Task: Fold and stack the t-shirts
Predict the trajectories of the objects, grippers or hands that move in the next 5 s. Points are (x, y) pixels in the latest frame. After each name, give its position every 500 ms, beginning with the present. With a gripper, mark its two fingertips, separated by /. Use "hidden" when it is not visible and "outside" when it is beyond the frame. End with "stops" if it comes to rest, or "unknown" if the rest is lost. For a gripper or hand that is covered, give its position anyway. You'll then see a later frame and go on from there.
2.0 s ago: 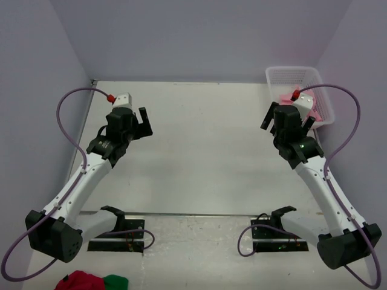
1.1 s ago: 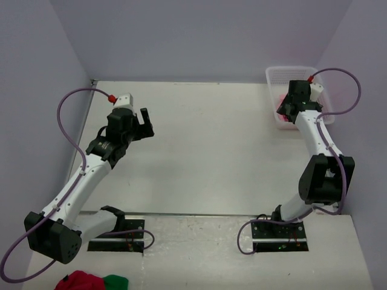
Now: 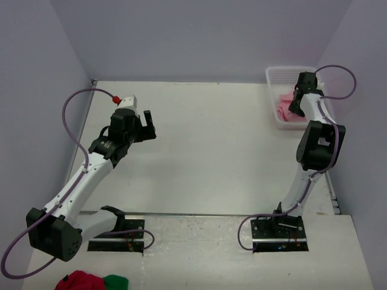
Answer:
pink t-shirt: (299, 106) (296, 106) (273, 64) (248, 101) (214, 143) (207, 149) (212, 143) stops
robot's left gripper: (133, 131)/(154, 128) (135, 132)/(154, 130) (134, 133)/(155, 130) (134, 128)/(155, 125) (132, 123)/(153, 121) (134, 126)/(155, 123) (166, 143)/(181, 143) (177, 166)/(188, 166) (179, 169)/(189, 169) (185, 168)/(185, 168) (181, 159)/(181, 159)
robot's right gripper: (296, 113)/(299, 115) (299, 93)/(299, 93) (296, 13)/(296, 13) (271, 47)/(271, 47) (211, 104)/(211, 104) (213, 105)/(213, 105) (219, 106)/(232, 103) (230, 110)/(244, 107) (233, 114)/(247, 112) (235, 115)/(248, 113) (226, 113)/(237, 112)

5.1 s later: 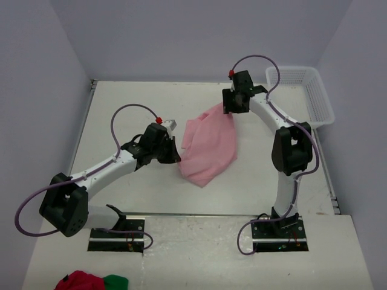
pink t-shirt: (209, 144) (204, 133) (200, 126) (205, 137) (204, 153) (196, 138) stops
robot's left gripper: (180, 159)/(180, 159) (176, 155)/(176, 155) (163, 117)/(163, 117) (142, 119)/(142, 119) (158, 129)/(158, 129) (142, 129)/(142, 129) (130, 129)/(148, 126) (150, 157)/(163, 156) (154, 169)/(167, 168) (157, 173)/(167, 172) (162, 169)/(163, 169)
robot's right gripper: (225, 113)/(236, 112) (227, 114)/(227, 114) (240, 87)/(240, 87) (254, 103)/(254, 103) (238, 121)/(238, 121) (231, 110)/(231, 110) (237, 117)/(247, 115) (238, 138)/(244, 138) (237, 133)/(243, 133) stops

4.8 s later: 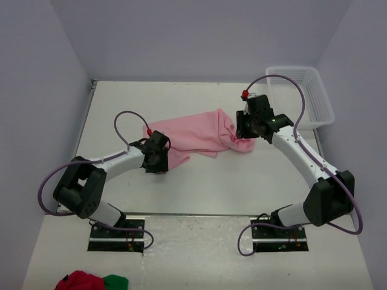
pink t-shirt: (195, 137) (195, 135) (195, 136) (186, 143) (180, 147) (205, 143) (205, 163) (193, 170) (190, 170) stops
robot's left gripper: (157, 171)/(166, 171) (162, 169)/(162, 169) (153, 145)/(153, 145) (149, 121)/(149, 121) (189, 84)/(189, 84) (192, 62)/(192, 62) (159, 107)/(159, 107) (137, 117)/(137, 117) (142, 124)/(142, 124) (144, 125)/(144, 125) (145, 126)/(145, 126)
robot's right gripper: (237, 134)/(243, 134) (236, 138)/(243, 137) (232, 144)/(239, 144) (228, 144)/(236, 143) (228, 140)/(236, 139) (242, 125)/(252, 125) (239, 128)/(249, 128) (212, 157)/(220, 155) (199, 196)/(206, 191) (197, 208)/(204, 202) (193, 210)/(199, 206)

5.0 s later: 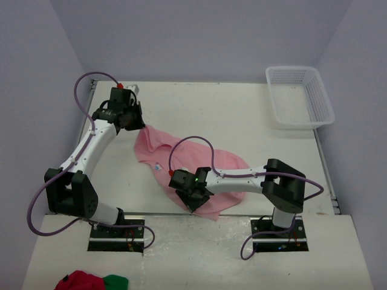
pink t-shirt: (190, 170) (189, 170) (180, 179) (178, 184) (178, 187) (178, 187) (178, 187) (178, 187) (180, 188) stops
robot's left gripper: (145, 126)/(145, 126) (145, 128)/(145, 128) (146, 130)/(146, 130) (146, 129)/(146, 129) (146, 129)/(146, 129) (146, 131)/(146, 131) (147, 132)/(147, 132) (147, 131)/(147, 131) (148, 132)/(148, 132) stops
robot's right gripper: (193, 210)/(199, 205) (196, 203)/(196, 203) (185, 188)/(185, 188) (193, 194)/(193, 194) (201, 185)/(201, 185) (228, 165)/(235, 163) (211, 166)/(211, 166) (219, 197)/(219, 197) (234, 209)/(234, 209) (220, 188)/(226, 187) (227, 184)/(230, 184)

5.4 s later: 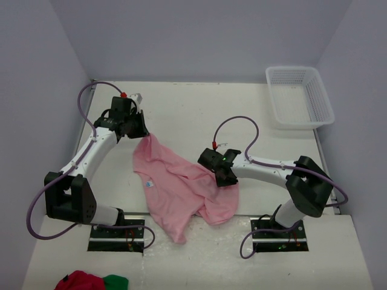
pink t-shirt: (182, 188) (182, 188) (182, 188) (182, 188) (182, 188) (182, 188) (185, 183) (189, 165) (193, 131) (185, 117) (174, 118)
robot's left gripper: (149, 134)/(149, 134) (149, 134)/(149, 134) (149, 134)/(149, 134) (149, 134)/(149, 134) (149, 134)/(149, 134) (149, 134)/(149, 134) (149, 130)/(149, 130) (145, 111)/(145, 111) (137, 93)/(137, 93) (119, 69)/(119, 69) (66, 60)/(66, 60)
robot's right gripper: (224, 184)/(229, 183) (220, 184)/(225, 183) (219, 184)/(224, 183) (218, 183)/(223, 182) (219, 187)/(224, 185) (223, 186)/(223, 186) (228, 156)/(228, 156) (247, 115)/(247, 115) (264, 80)/(264, 80) (266, 68)/(266, 68) (293, 82)/(293, 82)

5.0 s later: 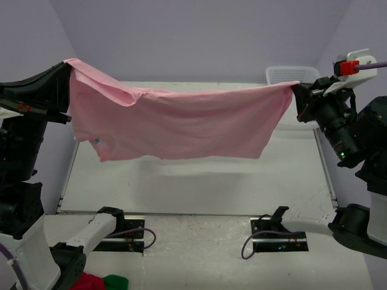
pink t-shirt: (174, 118) (180, 117) (186, 115) (192, 114) (193, 119) stops
robot's left gripper: (68, 60)/(68, 60) (116, 58)/(116, 58) (154, 85)/(154, 85) (152, 63)/(152, 63) (145, 78)/(161, 79) (136, 73)/(148, 71) (156, 130)/(159, 130) (149, 157)/(159, 155) (148, 163)/(158, 160) (144, 165)/(154, 162) (151, 162)/(156, 161)
robot's right gripper: (292, 81)/(292, 81) (264, 88)/(264, 88) (248, 101)/(248, 101) (246, 85)/(246, 85) (239, 90)/(253, 86) (248, 100)/(265, 99) (240, 141)/(254, 142) (245, 140)/(260, 143) (245, 136)/(260, 140) stops

